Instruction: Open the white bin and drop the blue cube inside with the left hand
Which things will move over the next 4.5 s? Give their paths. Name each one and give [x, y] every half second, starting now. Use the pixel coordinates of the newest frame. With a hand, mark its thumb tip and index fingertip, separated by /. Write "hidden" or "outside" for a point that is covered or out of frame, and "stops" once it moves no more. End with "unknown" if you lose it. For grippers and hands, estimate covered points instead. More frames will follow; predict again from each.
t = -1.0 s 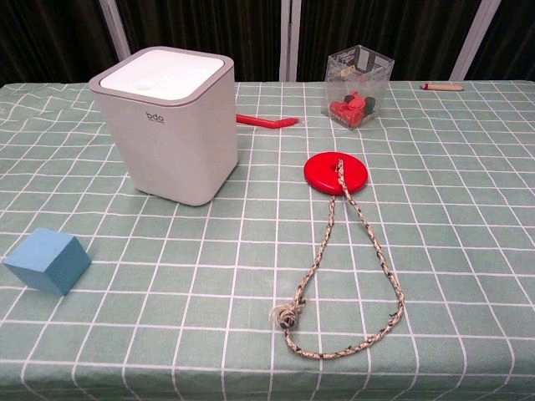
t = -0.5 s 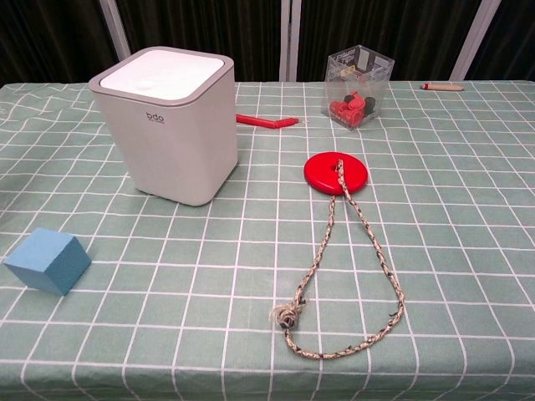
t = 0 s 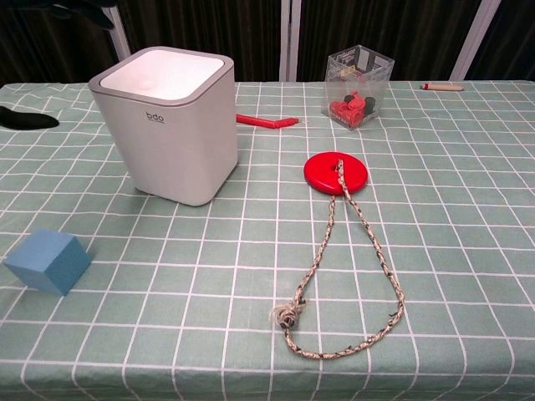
blue cube: [48, 261] [48, 261] [48, 261] [48, 261] [48, 261] [43, 262] [7, 80] [89, 16] [127, 27] hidden
white bin lid: [162, 74] [162, 74] [183, 32] stops
left hand: [59, 123]/[115, 3] [96, 152]/[150, 54] [29, 72]/[59, 0] [0, 238]/[44, 146] [18, 306]/[82, 216] [46, 287]/[78, 242] outside [124, 21]/[132, 0] [108, 41]/[129, 3] [59, 36]/[104, 0]

